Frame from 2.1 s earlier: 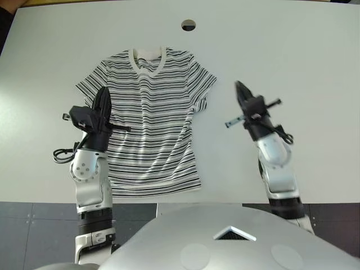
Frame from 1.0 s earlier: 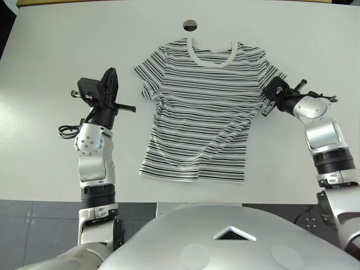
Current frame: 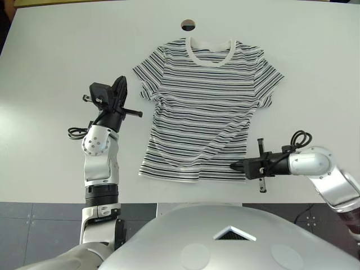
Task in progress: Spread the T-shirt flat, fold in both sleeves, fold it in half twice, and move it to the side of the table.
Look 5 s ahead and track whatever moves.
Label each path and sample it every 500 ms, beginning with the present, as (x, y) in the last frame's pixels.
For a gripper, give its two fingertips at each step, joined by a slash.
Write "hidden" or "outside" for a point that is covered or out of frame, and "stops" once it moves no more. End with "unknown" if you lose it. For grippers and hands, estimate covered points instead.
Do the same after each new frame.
black and white striped T-shirt: (205, 108) (217, 125) (219, 128) (219, 127) (220, 127) (221, 128) (222, 128) (222, 128) (221, 129) (220, 130) (218, 132)
left gripper: (121, 76)/(125, 76) (121, 76)/(124, 77) (134, 82)/(137, 83) (150, 88)/(154, 91) (157, 81)/(160, 84) (171, 77)/(176, 80) (184, 80)/(194, 83) (179, 69)/(189, 72) (168, 63)/(178, 68) (164, 72)/(176, 81) (161, 82)/(173, 95)
right gripper: (229, 167)/(230, 164) (258, 190)/(258, 188) (262, 152)/(262, 150) (259, 98)/(260, 96) (284, 93)/(287, 91) (297, 93)/(303, 90) (291, 86)/(301, 83) (279, 90)/(281, 87) (280, 82)/(283, 78) (263, 86)/(270, 77) (247, 91)/(257, 77)

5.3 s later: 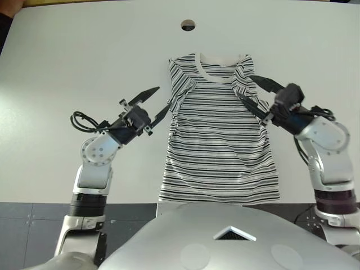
black and white striped T-shirt: (217, 133) (217, 133) (217, 133) (216, 133) (216, 132) (216, 133) (213, 128) (212, 111) (213, 102) (199, 91) (199, 92)
left gripper: (159, 87)/(172, 102) (158, 149)/(158, 168) (161, 172)/(156, 193) (162, 163)/(158, 184) (172, 170)/(167, 188) (174, 178)/(171, 183) (167, 169)/(165, 172) (168, 111)/(169, 114) (168, 79)/(170, 82) (148, 62)/(151, 65) (161, 64)/(172, 71)
right gripper: (237, 93)/(249, 76) (272, 147)/(271, 130) (277, 177)/(269, 161) (260, 179)/(251, 166) (257, 177)/(253, 171) (255, 179)/(252, 175) (257, 166)/(256, 162) (254, 112)/(254, 107) (248, 78)/(255, 70) (251, 50)/(259, 39) (223, 102)/(224, 100)

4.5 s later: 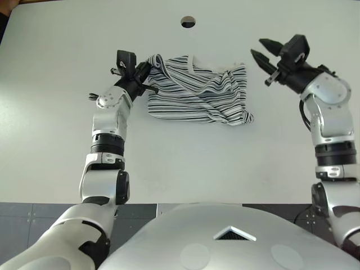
black and white striped T-shirt: (199, 91) (199, 92) (205, 97) (207, 108) (207, 116) (208, 119) (208, 119) (210, 113) (209, 112) (207, 121) (205, 133)
left gripper: (148, 62)/(151, 65) (161, 64)/(172, 71) (164, 87)/(169, 94) (162, 110)/(164, 114) (164, 123)/(165, 125) (171, 128)/(171, 131) (173, 128)/(173, 131) (175, 128)/(175, 132) (175, 127)/(175, 131) (173, 106)/(173, 109) (172, 79)/(172, 81)
right gripper: (251, 50)/(259, 39) (223, 102)/(224, 100) (238, 119)/(238, 117) (244, 133)/(245, 131) (241, 132)/(241, 128) (214, 120)/(214, 118) (207, 126)/(208, 124) (242, 83)/(243, 80) (239, 85)/(241, 82) (234, 116)/(235, 113) (230, 151)/(230, 148)

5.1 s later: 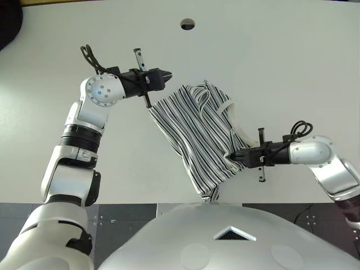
black and white striped T-shirt: (204, 136) (204, 136) (207, 135) (209, 134) (210, 134) (210, 134) (212, 134) (213, 135) (213, 135) (215, 129) (217, 123)
left gripper: (172, 73)/(172, 76) (188, 142)/(188, 145) (197, 144)/(197, 146) (200, 145)/(200, 147) (201, 145)/(201, 147) (202, 146)/(202, 148) (204, 146)/(204, 149) (200, 148)/(200, 150) (193, 142)/(193, 145) (188, 122)/(188, 125) (187, 112)/(187, 115)
right gripper: (229, 157)/(229, 155) (214, 130)/(214, 128) (215, 143)/(215, 141) (257, 128)/(256, 125) (228, 119)/(228, 116) (199, 110)/(199, 107) (210, 84)/(210, 81) (219, 77)/(219, 74) (222, 100)/(222, 97) (238, 106)/(238, 103) (246, 101)/(246, 99)

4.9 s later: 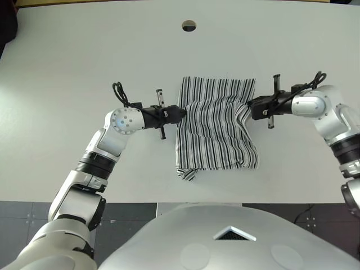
black and white striped T-shirt: (216, 124) (218, 120) (218, 120) (218, 121) (216, 125) (216, 125) (217, 125) (215, 125) (215, 130) (213, 140) (213, 123)
left gripper: (186, 111)/(186, 114) (185, 115)/(186, 119) (163, 106)/(166, 120) (180, 136)/(178, 149) (192, 140)/(184, 153) (189, 143)/(184, 154) (186, 146)/(183, 155) (190, 149)/(185, 155) (190, 153)/(187, 156) (178, 159)/(177, 163) (175, 119)/(175, 123)
right gripper: (247, 105)/(247, 102) (248, 95)/(248, 92) (269, 115)/(268, 109) (259, 140)/(254, 134) (246, 157)/(242, 154) (258, 152)/(253, 147) (264, 151)/(258, 143) (246, 158)/(241, 149) (242, 160)/(241, 156) (249, 157)/(248, 151) (241, 117)/(241, 113)

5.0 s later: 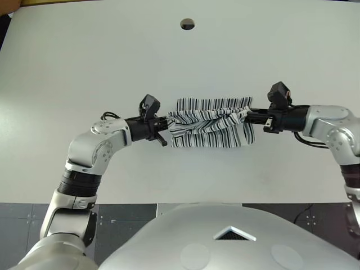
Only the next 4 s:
black and white striped T-shirt: (213, 123) (212, 113) (212, 113) (212, 111) (213, 107) (213, 107) (249, 102) (314, 105) (312, 104)
left gripper: (175, 119)/(175, 123) (175, 92)/(176, 95) (163, 81)/(165, 83) (155, 74)/(158, 76) (155, 79)/(157, 80) (149, 76)/(152, 78) (140, 71)/(144, 72) (137, 70)/(140, 71) (91, 94)/(94, 94)
right gripper: (241, 117)/(241, 113) (252, 88)/(250, 83) (212, 103)/(212, 99) (189, 108)/(190, 105) (199, 94)/(201, 91) (193, 92)/(195, 90) (236, 92)/(239, 89) (313, 94)/(317, 92) (341, 92)/(345, 92)

